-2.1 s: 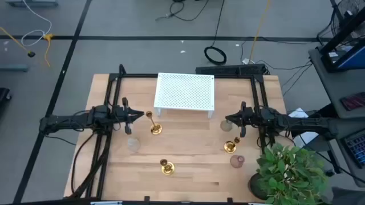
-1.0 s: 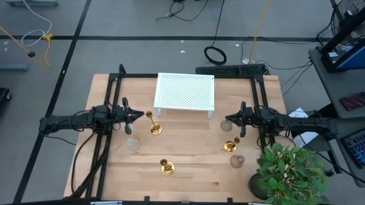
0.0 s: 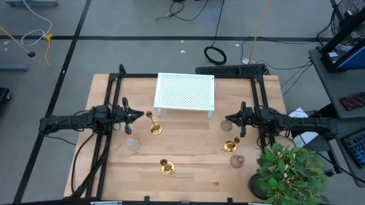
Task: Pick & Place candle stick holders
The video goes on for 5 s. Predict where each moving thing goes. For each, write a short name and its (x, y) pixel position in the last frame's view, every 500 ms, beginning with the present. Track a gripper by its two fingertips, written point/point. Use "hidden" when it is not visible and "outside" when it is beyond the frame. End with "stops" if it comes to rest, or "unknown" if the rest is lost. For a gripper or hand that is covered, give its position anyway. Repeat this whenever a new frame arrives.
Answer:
robot's left gripper: (144, 113)/(144, 114) (144, 113)/(144, 114) (144, 113)/(144, 114) (144, 113)/(144, 114) (144, 113)/(144, 114) (144, 113)/(144, 114) (144, 112)/(144, 113) (147, 116)/(147, 122) (153, 119)/(152, 125) (155, 120)/(155, 123) (155, 122)/(155, 122)
robot's right gripper: (226, 118)/(226, 118) (226, 118)/(226, 118) (226, 118)/(226, 118) (226, 118)/(226, 118) (226, 117)/(226, 117) (226, 117)/(226, 117) (227, 114)/(227, 113) (225, 114)/(226, 109) stops

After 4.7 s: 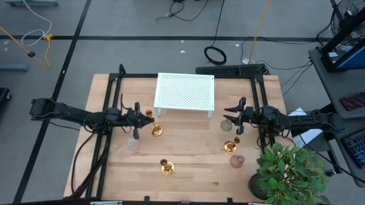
tall gold candlestick holder: (155, 124) (157, 125) (161, 103) (164, 81) (165, 71) stops
robot's left gripper: (155, 120)/(155, 120) (157, 121)/(157, 121) (167, 95)/(167, 95) (167, 68)/(167, 69) (165, 63)/(166, 63) (167, 64)/(167, 65) (166, 65)/(168, 70) (158, 74)/(159, 80) (159, 118)/(156, 124) (166, 150)/(161, 155) (170, 167)/(165, 172)
robot's right gripper: (223, 115)/(224, 110) (223, 115)/(224, 110) (223, 115)/(224, 110) (223, 115)/(224, 110) (223, 115)/(224, 110) (223, 115)/(224, 110) (223, 118)/(223, 112) (226, 132)/(223, 122) stops

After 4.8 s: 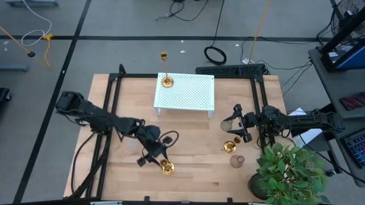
tall gold candlestick holder: (167, 167) (176, 153) (186, 138) (193, 116) (190, 89) (185, 80) (181, 76) stops
robot's left gripper: (168, 163)/(162, 168) (171, 170)/(170, 170) (188, 145)/(188, 146) (198, 112)/(198, 113) (193, 81)/(194, 82) (188, 71)/(188, 71) (184, 67)/(184, 67) (188, 67)/(188, 68) (187, 67)/(188, 68) (184, 67)/(188, 71) (178, 69)/(182, 74)

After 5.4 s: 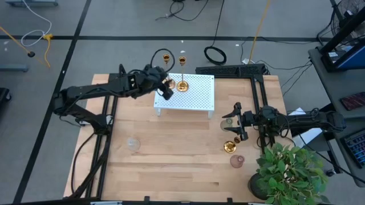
short gold candlestick holder: (232, 145) (232, 145) (232, 145) (232, 145) (232, 145) (232, 145) (232, 145) (231, 145) (231, 143) (225, 132) (216, 116)
robot's left gripper: (168, 75)/(172, 80) (167, 69)/(172, 72) (168, 70)/(169, 70) (169, 72)/(170, 73) (166, 72)/(170, 76) (164, 71)/(169, 75) (158, 73)/(163, 78) (157, 77)/(161, 82) (158, 83)/(162, 90) (160, 88)/(163, 95) (160, 90)/(163, 97)
robot's right gripper: (224, 128)/(222, 118) (224, 128)/(222, 118) (224, 128)/(222, 118) (224, 128)/(222, 118) (225, 131)/(222, 121) (235, 146)/(228, 137) (233, 148)/(226, 140) (231, 149)/(226, 144) (228, 146)/(227, 145) (219, 127)/(219, 127) (209, 112)/(209, 112)

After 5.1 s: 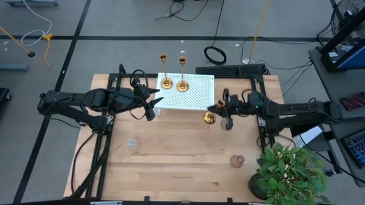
short gold candlestick holder: (214, 113) (213, 93) (215, 84) (209, 79) (205, 79) stops
robot's left gripper: (160, 90)/(163, 97) (160, 90)/(163, 97) (161, 89)/(164, 96) (161, 89)/(164, 96) (161, 89)/(164, 96) (159, 94)/(162, 101) (157, 104)/(159, 111) stops
robot's right gripper: (207, 107)/(207, 107) (209, 84)/(209, 84) (209, 77)/(210, 76) (204, 69)/(204, 69) (199, 72)/(199, 72) (198, 76)/(200, 73) (212, 89)/(215, 83) (221, 114)/(222, 107) (223, 123)/(224, 117) (223, 127)/(224, 121) (222, 124)/(222, 120)

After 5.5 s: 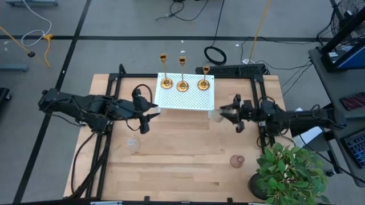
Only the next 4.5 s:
green glass holder: (219, 115) (210, 106) (203, 100) (205, 100) stops
robot's left gripper: (158, 106)/(160, 113) (160, 104)/(162, 112) (160, 104)/(162, 112) (160, 104)/(162, 112) (160, 104)/(162, 112) (158, 106)/(160, 114) (148, 115)/(150, 121) (138, 127)/(141, 133) (135, 136)/(137, 141) (133, 141)/(136, 146)
robot's right gripper: (219, 113)/(219, 108) (200, 102)/(201, 97) (198, 96)/(201, 92) (199, 95)/(202, 88) (197, 96)/(200, 87) (199, 95)/(203, 84) (205, 109)/(206, 97) (205, 111)/(206, 99) stops

